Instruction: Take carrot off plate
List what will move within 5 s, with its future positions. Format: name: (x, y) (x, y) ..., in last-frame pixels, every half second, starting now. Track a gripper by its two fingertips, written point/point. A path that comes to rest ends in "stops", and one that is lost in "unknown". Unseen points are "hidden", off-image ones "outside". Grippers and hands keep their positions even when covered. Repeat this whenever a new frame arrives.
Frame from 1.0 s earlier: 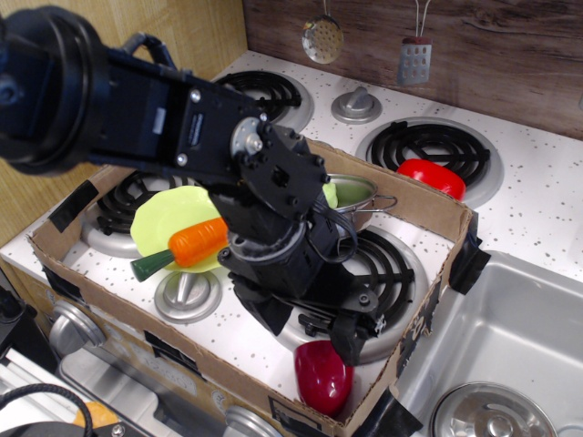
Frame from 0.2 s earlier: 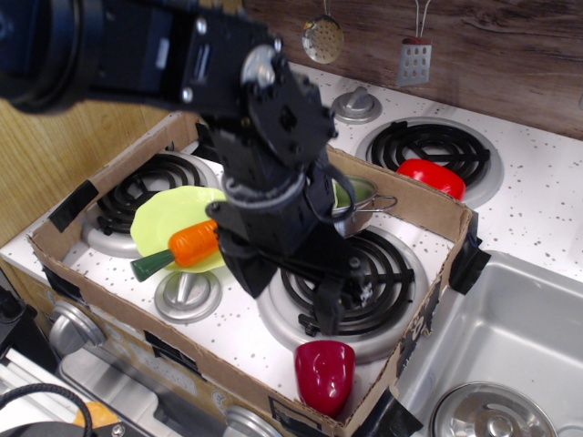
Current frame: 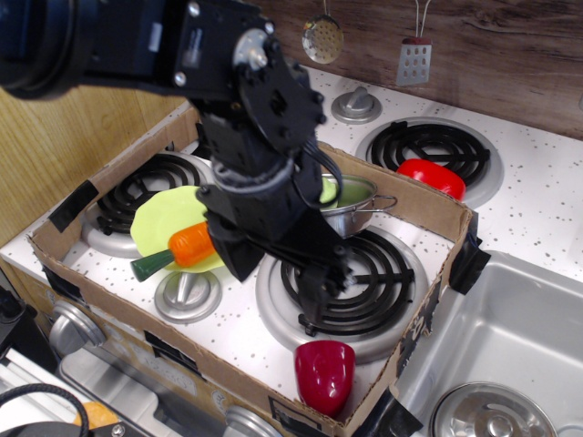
orange toy carrot: (199, 241) (199, 241) (199, 241) (198, 240) (198, 235) (192, 230) (175, 209) (166, 181) (162, 143) (181, 132) (200, 137)
black robot gripper: (241, 280)/(314, 321) (201, 217)/(249, 260) (175, 217)/(217, 259) (173, 233)/(197, 269) (177, 237)/(200, 272) (172, 230)/(192, 259) (162, 210)/(177, 237) (148, 183)/(161, 209) (137, 146)/(148, 170) (152, 135)/(153, 158) (173, 137)/(162, 158)

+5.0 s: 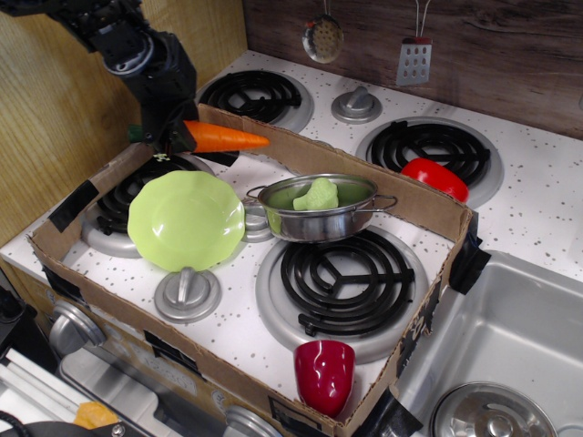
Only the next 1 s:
orange toy carrot: (200, 137) (228, 157) (248, 159)
black robot gripper: (173, 137)/(162, 158) (191, 156)/(171, 170) (195, 164)/(173, 175)

